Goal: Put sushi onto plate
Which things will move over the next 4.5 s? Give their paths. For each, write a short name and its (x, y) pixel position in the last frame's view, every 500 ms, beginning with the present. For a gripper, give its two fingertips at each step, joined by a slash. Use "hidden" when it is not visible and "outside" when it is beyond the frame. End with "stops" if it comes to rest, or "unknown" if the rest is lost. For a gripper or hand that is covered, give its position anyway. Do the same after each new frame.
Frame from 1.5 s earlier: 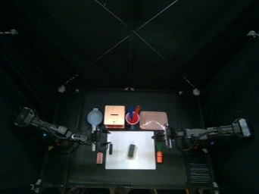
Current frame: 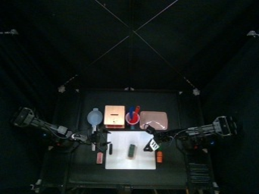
dark green sushi roll: (132, 151) (132, 151) (132, 151) (132, 151) (132, 151) (133, 150) (141, 142) (148, 133) (150, 127) (153, 121)
left gripper: (111, 142)/(111, 133) (110, 141)/(110, 132) (110, 139)/(109, 132) (110, 137)/(108, 131) (109, 137)/(108, 131) (109, 137)/(108, 131) (109, 136)/(107, 130) (109, 135)/(107, 129) (109, 134)/(107, 127) (109, 133)/(108, 125)
right gripper: (144, 150)/(144, 150) (139, 149)/(142, 151) (133, 149)/(138, 150) (128, 150)/(137, 150) (126, 151)/(136, 151) (129, 151)/(136, 151) (138, 143)/(144, 143) (145, 134)/(151, 134) (147, 128)/(153, 128) (150, 122)/(156, 123)

